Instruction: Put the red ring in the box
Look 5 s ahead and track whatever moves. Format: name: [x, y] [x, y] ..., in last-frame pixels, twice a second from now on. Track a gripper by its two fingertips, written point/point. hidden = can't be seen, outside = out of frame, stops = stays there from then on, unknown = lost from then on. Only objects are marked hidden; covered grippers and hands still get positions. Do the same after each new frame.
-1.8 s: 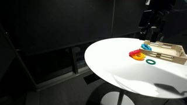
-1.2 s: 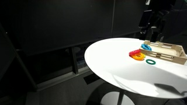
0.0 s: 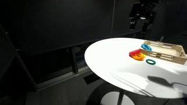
gripper: [143, 32]/[133, 30] [140, 32]/[130, 31] [144, 34]/[135, 34] [145, 33]/[136, 34] [142, 34]/[133, 35] [138, 39]/[131, 40] [140, 45]/[134, 48] [140, 48]/[134, 51] [139, 48]/[133, 51] [136, 48]/[130, 51] [135, 50]/[129, 54]

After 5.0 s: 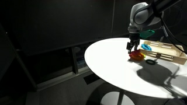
red ring: [135, 53] [135, 53] [135, 53] [135, 52] [135, 47] [139, 42] [146, 41] [150, 45] [152, 48] stops
gripper: [135, 50]/[129, 54] [135, 52]/[130, 55] [134, 54]/[131, 55] [133, 53]/[131, 54] [133, 48]/[131, 49] [138, 43]/[135, 44] [144, 41]/[141, 41] [148, 43]/[145, 44] [152, 43]/[143, 43] [154, 42]/[145, 42] [155, 36]/[146, 36]

